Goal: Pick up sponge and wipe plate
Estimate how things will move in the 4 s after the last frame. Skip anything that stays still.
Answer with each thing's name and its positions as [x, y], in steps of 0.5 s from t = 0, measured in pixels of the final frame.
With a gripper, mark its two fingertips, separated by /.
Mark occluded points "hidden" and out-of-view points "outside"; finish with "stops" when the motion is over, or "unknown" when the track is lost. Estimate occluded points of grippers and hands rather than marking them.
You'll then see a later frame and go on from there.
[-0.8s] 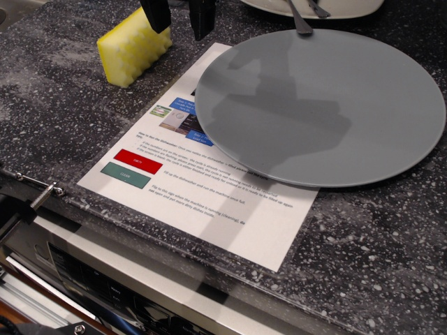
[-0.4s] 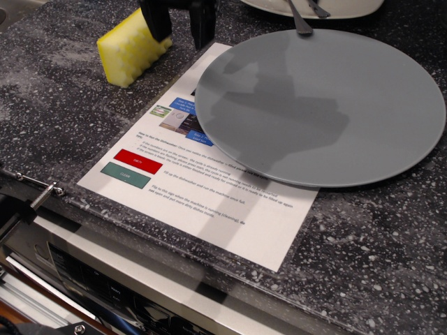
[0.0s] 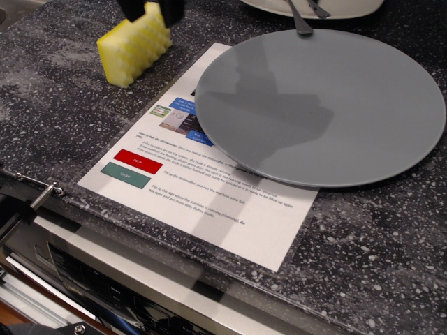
yellow sponge: [135, 45] [135, 45] [135, 45] [134, 44] [150, 40] [180, 32] [213, 51] [250, 75] [287, 94]
black gripper: [136, 19]/[172, 25] [114, 17]/[148, 25] [108, 26]/[142, 35] [115, 29]/[142, 37] [133, 23]/[152, 29] [162, 13]/[177, 17] [199, 32]/[213, 36] [243, 58]/[256, 62] [286, 76]/[300, 81]

